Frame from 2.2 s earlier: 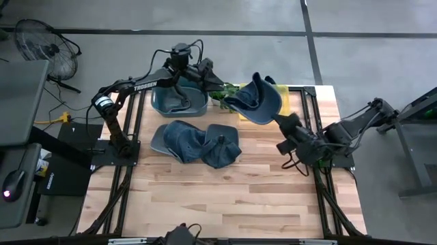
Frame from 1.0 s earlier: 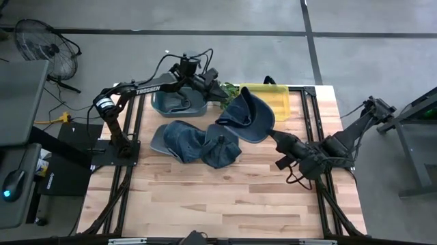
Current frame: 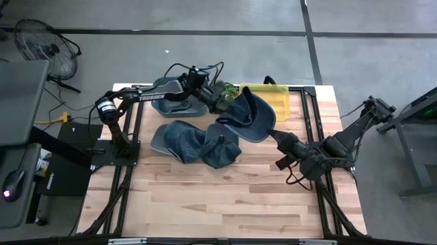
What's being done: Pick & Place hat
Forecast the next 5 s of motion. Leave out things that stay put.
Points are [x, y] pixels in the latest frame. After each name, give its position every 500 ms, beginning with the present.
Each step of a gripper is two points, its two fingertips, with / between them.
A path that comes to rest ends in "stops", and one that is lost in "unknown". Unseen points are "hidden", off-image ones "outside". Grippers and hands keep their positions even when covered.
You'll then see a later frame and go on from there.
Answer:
blue denim cap: [248, 116] [248, 113] [248, 110] [249, 108] [245, 100] [242, 89] [244, 72] stops
robot's left gripper: [232, 116]/[234, 113] [238, 114]/[239, 111] [239, 112]/[239, 111] [240, 108]/[240, 108] [242, 104]/[242, 104] [241, 88]/[241, 88] [240, 72]/[240, 72] stops
robot's right gripper: [268, 130]/[268, 130] [267, 131]/[267, 131] [267, 128]/[267, 128] [270, 122]/[270, 121] [272, 119]/[276, 114] [273, 114]/[277, 111] [271, 110]/[270, 109] [262, 105]/[260, 105] [254, 97]/[251, 97] [250, 94]/[246, 92] [251, 89]/[245, 86]

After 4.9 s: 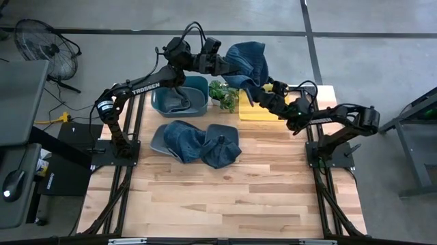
blue denim cap: [247, 68] [245, 75] [244, 83] [242, 87] [236, 93] [245, 91] [259, 86] [268, 87] [262, 92] [261, 96] [264, 99]
robot's left gripper: [241, 68]/[241, 68] [242, 76]/[242, 76] [242, 77]/[242, 77] [243, 79]/[241, 79] [230, 71]/[226, 70] [219, 59]/[216, 58] [227, 76]/[224, 76] [231, 92]/[228, 93] [235, 100]/[233, 103] stops
robot's right gripper: [251, 89]/[245, 86] [249, 89]/[243, 88] [244, 92]/[244, 92] [242, 95]/[242, 95] [239, 101]/[239, 101] [243, 102]/[243, 103] [264, 90]/[264, 90] [272, 88]/[272, 88] [265, 91]/[265, 91] [264, 95]/[264, 95] [271, 97]/[272, 97]

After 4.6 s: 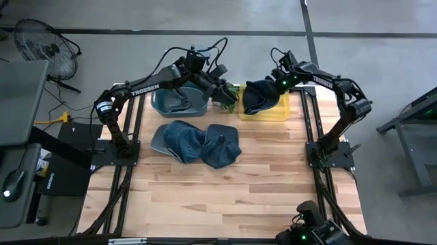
robot's left gripper: [236, 101]/[234, 103] [236, 100]/[235, 103] [236, 101]/[234, 104] [234, 103]/[233, 105] [223, 110]/[226, 114] [211, 117]/[217, 123] [205, 128]/[213, 134] [200, 146]/[209, 150] [201, 148]/[210, 151] [200, 148]/[209, 151] [195, 145]/[204, 148]
robot's right gripper: [266, 96]/[266, 96] [271, 97]/[273, 97] [273, 98]/[279, 96] [284, 93]/[290, 91] [282, 98]/[287, 94] [279, 106]/[283, 100] [277, 112]/[279, 105] stops

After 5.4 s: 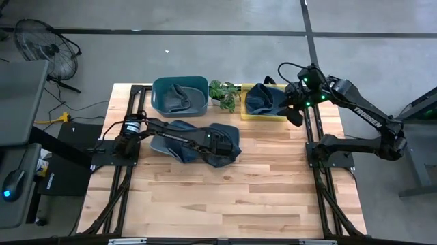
dark slate-blue cap: [222, 146] [223, 146] [224, 145] [228, 141] [239, 142] [243, 143] [244, 142] [250, 139] [250, 136] [249, 134] [257, 128]
robot's left gripper: [198, 144]/[206, 147] [204, 147]/[210, 149] [207, 147]/[208, 148] [213, 140]/[213, 141] [224, 135]/[224, 135] [225, 130]/[225, 130] [225, 129]/[225, 129] [230, 127]/[230, 127] [231, 122]/[231, 123] [233, 121]/[233, 123] [226, 109]/[229, 122]
robot's right gripper: [276, 114]/[278, 107] [276, 114]/[278, 107] [276, 114]/[278, 107] [276, 115]/[277, 108] [273, 118]/[271, 110] [269, 125]/[266, 118] [261, 130]/[258, 123] [257, 138]/[254, 129] [254, 132]/[253, 127] [254, 128]/[254, 128] [260, 126]/[260, 126]

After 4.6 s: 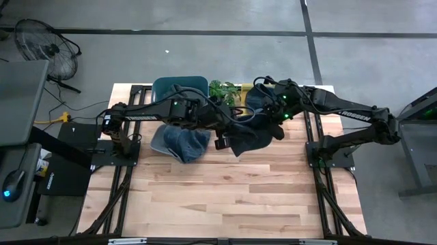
dark slate-blue cap: [249, 134] [259, 126] [269, 120] [276, 114] [270, 103] [266, 96] stops
robot's left gripper: [232, 120]/[233, 124] [222, 103]/[226, 116] [212, 106]/[217, 116] [217, 115]/[221, 124] [222, 118]/[225, 127] [223, 122]/[225, 130] [223, 124]/[225, 133] stops
robot's right gripper: [254, 128]/[254, 128] [262, 125]/[262, 124] [276, 112]/[276, 112] [280, 116]/[280, 116] [273, 107]/[273, 107] [271, 95]/[271, 95] [271, 96]/[271, 96] [269, 96]/[269, 96] [269, 98]/[269, 98] [271, 99]/[272, 99] [271, 100]/[276, 100]

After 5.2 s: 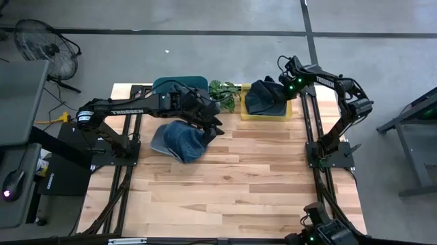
robot's left gripper: [221, 125]/[223, 133] [221, 125]/[223, 133] [221, 125]/[223, 133] [221, 125]/[223, 133] [221, 124]/[223, 132] [221, 124]/[223, 132] [221, 124]/[223, 132] [215, 124]/[218, 132] [200, 115]/[205, 123] [183, 121]/[190, 127] [168, 125]/[176, 128]
robot's right gripper: [274, 102]/[280, 101] [284, 92]/[291, 90] [270, 88]/[273, 85] [261, 83]/[261, 83] [260, 84]/[260, 84] [266, 92]/[266, 92] [265, 95]/[265, 95] [267, 92]/[267, 92] [269, 87]/[269, 87] [268, 96]/[268, 96] [265, 101]/[265, 101]

